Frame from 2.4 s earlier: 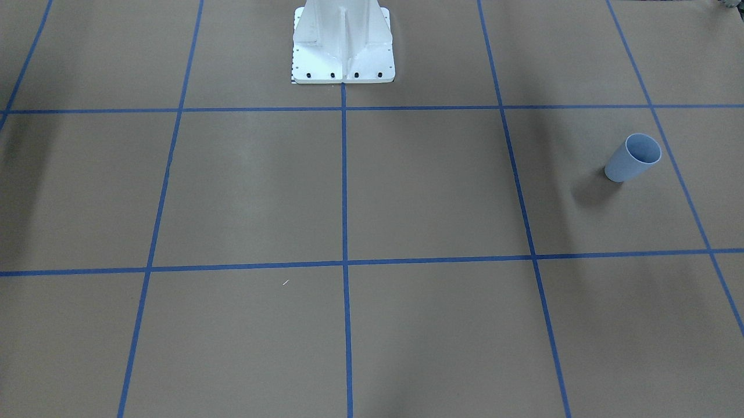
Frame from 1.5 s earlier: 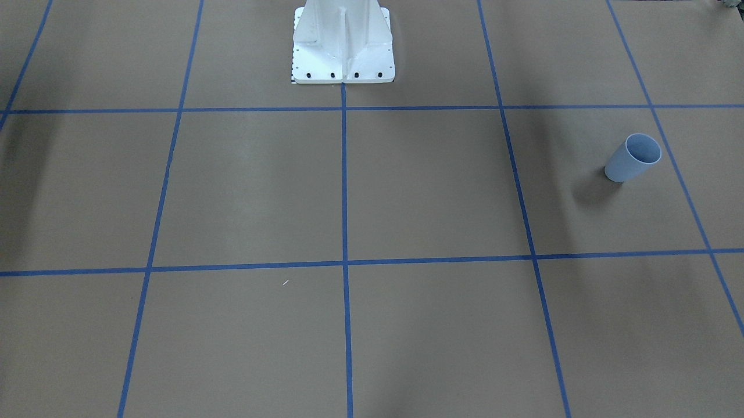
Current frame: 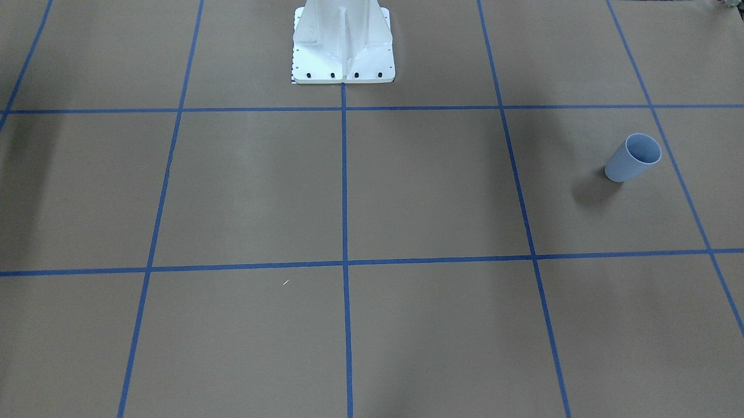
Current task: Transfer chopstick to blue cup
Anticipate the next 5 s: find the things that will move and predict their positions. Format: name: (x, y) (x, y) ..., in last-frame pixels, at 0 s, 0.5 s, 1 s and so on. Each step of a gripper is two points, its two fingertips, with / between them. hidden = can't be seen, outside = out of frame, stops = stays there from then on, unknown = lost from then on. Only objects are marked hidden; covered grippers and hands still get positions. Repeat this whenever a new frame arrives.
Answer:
blue cup: (632, 158) (632, 158) (632, 158) (632, 158) (632, 158) (632, 158) (632, 158) (615, 162) (585, 169) (552, 176) (472, 191)
robot's left gripper: outside outside/(709, 154) (718, 148)/(678, 143) (701, 149)/(663, 144) (687, 154)/(649, 148) (678, 159)/(641, 152) (660, 159)/(641, 156) (647, 154)/(645, 154) (631, 160)/(629, 159) (549, 172)/(546, 172) (421, 178)/(419, 178)

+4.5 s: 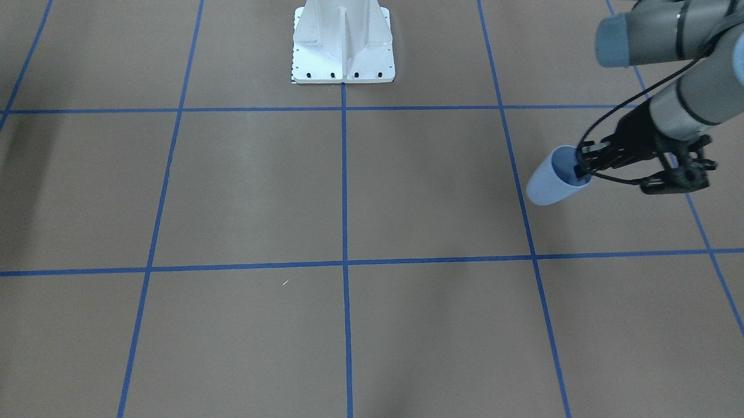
blue cup: (558, 175) (478, 190) (399, 205) (355, 209) (348, 203) stops
robot's left gripper: (559, 173)/(557, 173) (427, 175)/(425, 175) (385, 207)/(383, 207) (372, 201)/(370, 202) (367, 197)/(365, 197) (366, 197)/(364, 197) (369, 199)/(358, 200) (386, 192)/(343, 193) (424, 188)/(376, 191) stops

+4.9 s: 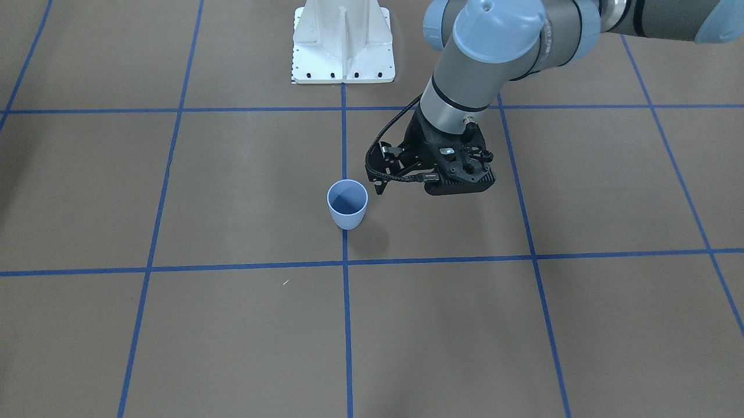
robot's left gripper: (428, 186)/(380, 189) (431, 187)/(384, 190) (431, 187)/(384, 190) (432, 187)/(385, 190) (431, 186)/(384, 190) (429, 185)/(381, 188) (430, 186)/(383, 189) (431, 186)/(384, 189) (432, 185)/(385, 188) (480, 195)/(432, 195) (572, 206)/(522, 203)

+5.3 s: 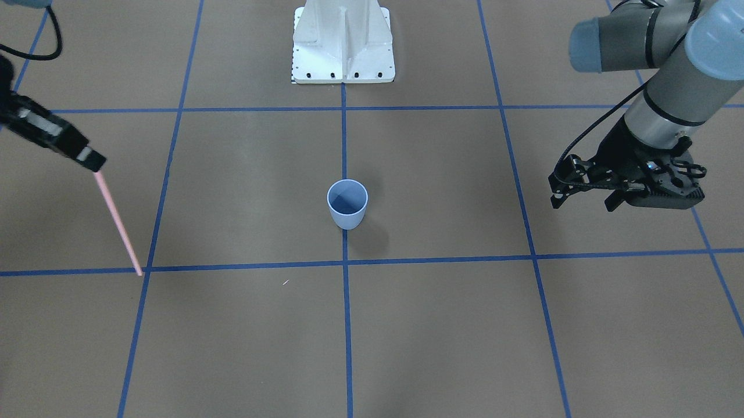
pink chopstick: (117, 221) (251, 182) (306, 162) (341, 150) (343, 159) (346, 168) (348, 175) stops
robot's left gripper: (602, 208)/(553, 204) (634, 208)/(584, 203) (641, 208)/(591, 204) (642, 209)/(592, 205) (643, 209)/(593, 205) (643, 208)/(593, 204) (644, 208)/(594, 204) (649, 209)/(598, 205) (685, 209)/(633, 206) outside/(691, 196) outside
robot's right gripper: (98, 169)/(94, 167) (248, 136)/(244, 134) (329, 106)/(324, 105) (344, 111)/(339, 110) (346, 117)/(342, 116) (348, 138)/(344, 137) (355, 143)/(340, 140) (351, 145)/(303, 143) (194, 193)/(142, 193) (10, 207)/outside outside

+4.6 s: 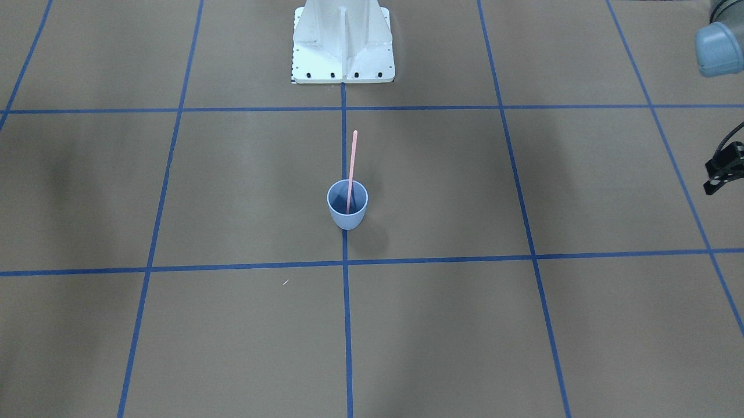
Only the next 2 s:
robot's left gripper: outside/(709, 191) outside outside outside outside

